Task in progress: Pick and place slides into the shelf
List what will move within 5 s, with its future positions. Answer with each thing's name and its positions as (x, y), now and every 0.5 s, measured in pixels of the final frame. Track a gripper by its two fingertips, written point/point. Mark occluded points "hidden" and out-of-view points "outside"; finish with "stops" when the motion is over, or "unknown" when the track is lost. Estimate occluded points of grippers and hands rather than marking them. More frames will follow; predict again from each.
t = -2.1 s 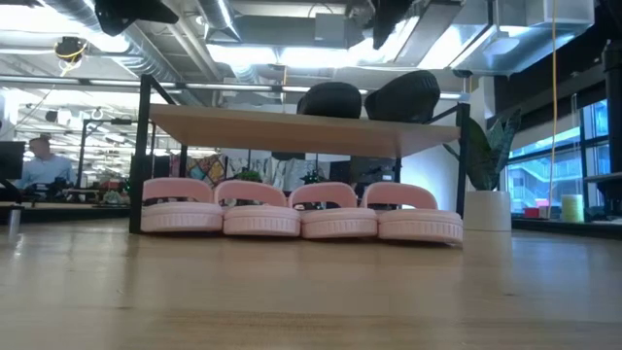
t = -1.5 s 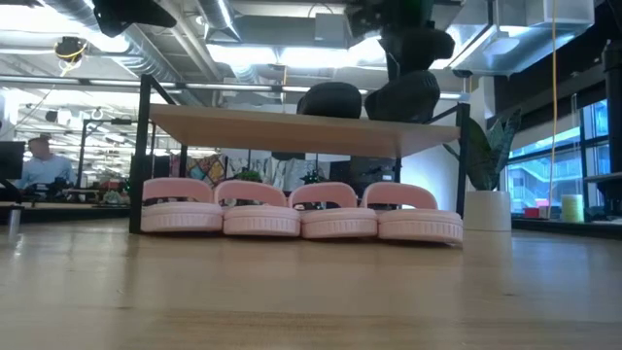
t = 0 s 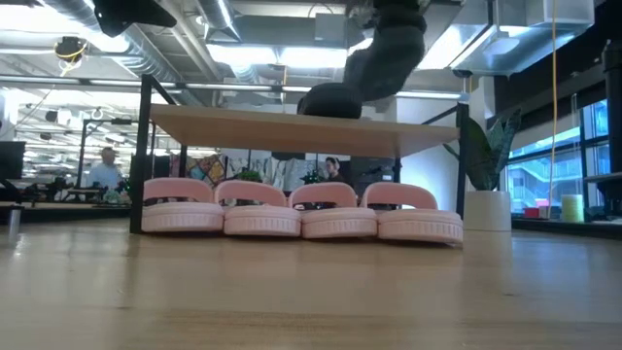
black slide sandal: (385, 63) (390, 82) (399, 101) (400, 104) (401, 105) (402, 107) (402, 107) (402, 107) (398, 105) (379, 98) (367, 92)
black slide sandal: (329, 102) (329, 102) (329, 102) (329, 102) (329, 102) (329, 102) (329, 102) (329, 102) (325, 101) (303, 96) (289, 92)
wooden shelf with black frame: (300, 157) (300, 157) (300, 157) (300, 157) (300, 157) (300, 157) (300, 157) (300, 157) (296, 157) (276, 157) (264, 156)
pink slide sandal: (181, 206) (181, 206) (181, 206) (181, 206) (181, 206) (181, 206) (181, 206) (181, 206) (175, 206) (147, 206) (128, 206)
robot's left gripper: (175, 24)/outside (172, 23)/outside (172, 23)/outside (172, 23)/outside (172, 23)/outside (173, 23)/outside outside (120, 25)/outside (107, 83)/(119, 60) (117, 94)/(130, 76) (112, 97)/(126, 79)
robot's right gripper: (372, 61)/(372, 60) (381, 79)/(381, 78) (379, 98)/(379, 97) (380, 106)/(379, 104) (380, 108)/(380, 104) (380, 100)/(380, 93) (401, 25)/(404, 33) (480, 67)/(483, 71) (476, 123)/(482, 123) (439, 103)/(446, 110) (436, 87)/(441, 99)

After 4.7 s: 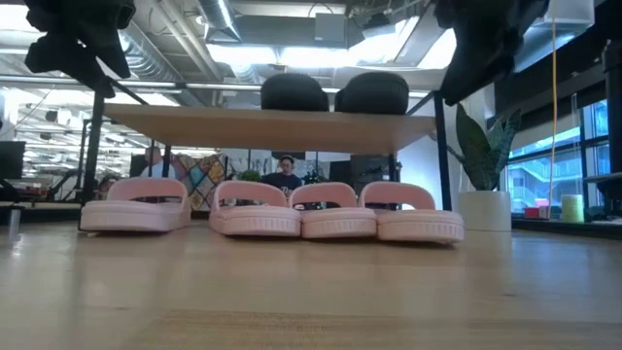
black slide sandal: (371, 95) (364, 90) (375, 76) (373, 76) (366, 79) (359, 85) stops
black slide sandal: (294, 94) (285, 90) (294, 74) (290, 75) (284, 79) (275, 85) stops
wooden shelf with black frame: (267, 157) (261, 156) (265, 138) (262, 139) (257, 145) (250, 154) stops
pink slide sandal: (136, 206) (123, 206) (138, 200) (136, 201) (133, 203) (127, 205) stops
pink slide sandal: (255, 209) (252, 209) (251, 209) (250, 209) (248, 209) (243, 209) stops
pink slide sandal: (332, 211) (328, 211) (326, 211) (325, 211) (322, 211) (316, 210) stops
pink slide sandal: (411, 214) (407, 214) (405, 209) (405, 209) (402, 210) (395, 213) stops
robot's left gripper: (115, 96)/(128, 78) (106, 99)/(120, 81) (118, 81)/(130, 61) (110, 78)/(122, 56) (78, 88)/(90, 69) (64, 75)/(76, 57) (102, 25)/(109, 2) outside outside outside outside
robot's right gripper: (437, 94)/(443, 103) (429, 91)/(436, 102) (441, 76)/(446, 90) (441, 74)/(447, 88) (439, 72)/(445, 86) (440, 73)/(446, 87) (467, 81)/(471, 93) (476, 11)/(473, 33) (480, 10)/(467, 39) (479, 3)/(466, 34) outside

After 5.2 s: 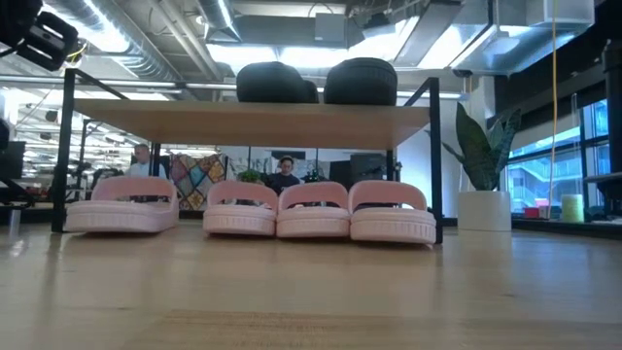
robot's right gripper: outside (448, 61)/(429, 67) (428, 184)/(412, 170) (406, 218)/(396, 197) (384, 210)/(381, 191) (392, 201)/(386, 183) (387, 216)/(386, 195) (370, 218)/(392, 210) (381, 236)/(405, 229) (373, 233)/(397, 226) (407, 117)/(421, 118)

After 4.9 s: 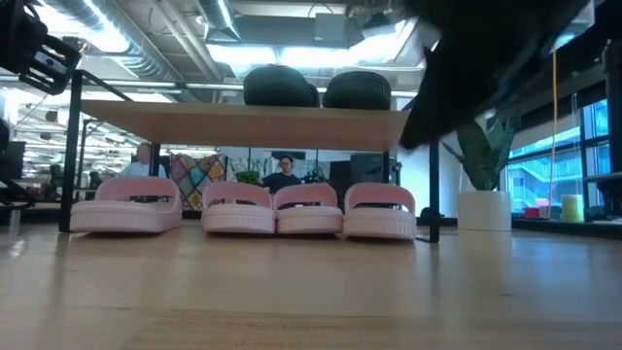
robot's left gripper: outside (92, 34)/outside (107, 41)/(67, 5) (107, 43)/(67, 7) (123, 1)/outside (155, 49)/(155, 35) (155, 55)/(168, 54) (137, 70)/(150, 68) (135, 107)/(151, 105) (117, 118)/(135, 120) (109, 120)/(129, 122)
robot's right gripper: (398, 154)/(415, 151) outside outside/(361, 10) (405, 48)/(412, 59) (421, 69)/(427, 81) (421, 67)/(427, 79) (421, 68)/(426, 80) (420, 71)/(426, 82) (422, 66)/(428, 78) stops

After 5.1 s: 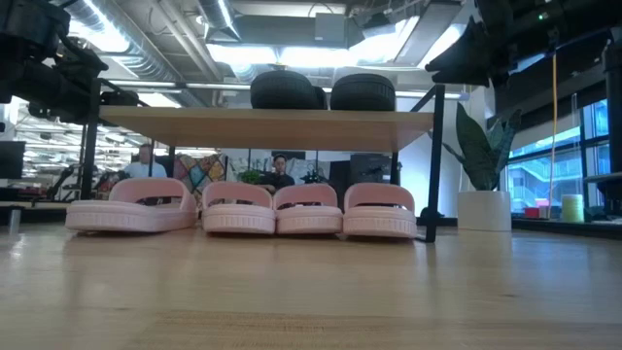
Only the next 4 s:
robot's left gripper: (109, 120)/(129, 122) (89, 121)/(112, 122) stops
robot's right gripper: (425, 66)/(430, 77) (425, 67)/(430, 78) (450, 51)/(455, 60) (487, 55)/(492, 64) (480, 87)/(485, 95) (475, 104)/(480, 112) stops

